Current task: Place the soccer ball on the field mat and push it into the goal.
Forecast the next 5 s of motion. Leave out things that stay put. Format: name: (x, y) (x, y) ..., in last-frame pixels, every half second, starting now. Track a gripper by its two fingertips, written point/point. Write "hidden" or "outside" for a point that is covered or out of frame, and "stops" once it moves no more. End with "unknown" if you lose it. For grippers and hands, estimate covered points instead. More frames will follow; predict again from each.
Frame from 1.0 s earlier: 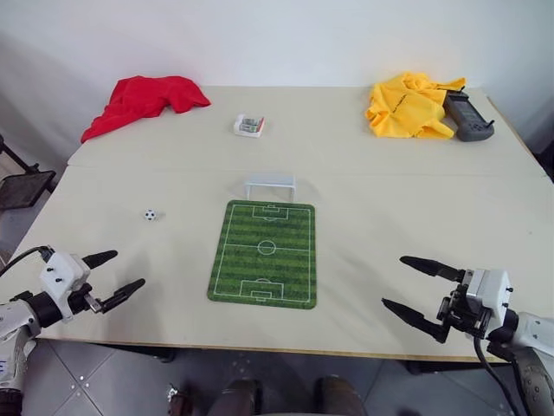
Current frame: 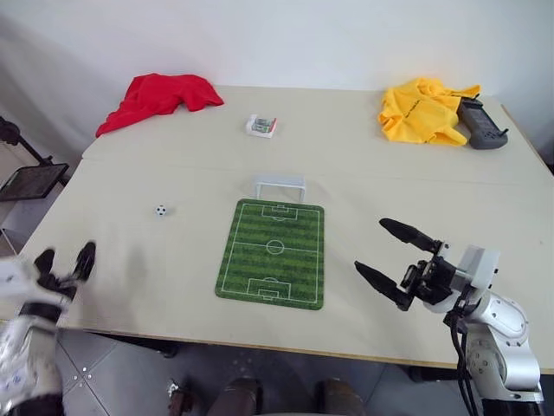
small soccer ball: (161, 211) (147, 216) (147, 215) (177, 220) (253, 284) (262, 288) (262, 287) (262, 286) (265, 281) (265, 259) (265, 237)
left gripper: (52, 250)/(93, 242) (120, 209)/(156, 215) (145, 208)/(165, 213) (181, 215)/(190, 221) (264, 280)/(261, 296) (272, 283)/(269, 298) (263, 283)/(262, 299) (255, 283)/(254, 300) (257, 299)/(256, 307) (267, 259)/(268, 266) (278, 219)/(280, 225)
right gripper: (379, 221)/(355, 262) (381, 222)/(356, 262) (383, 225)/(356, 263) (382, 240)/(360, 284) (388, 265)/(373, 312) (388, 275)/(374, 322) (385, 274)/(370, 320) (381, 273)/(366, 318) (382, 270)/(365, 312) (389, 260)/(366, 297) (397, 250)/(368, 281)

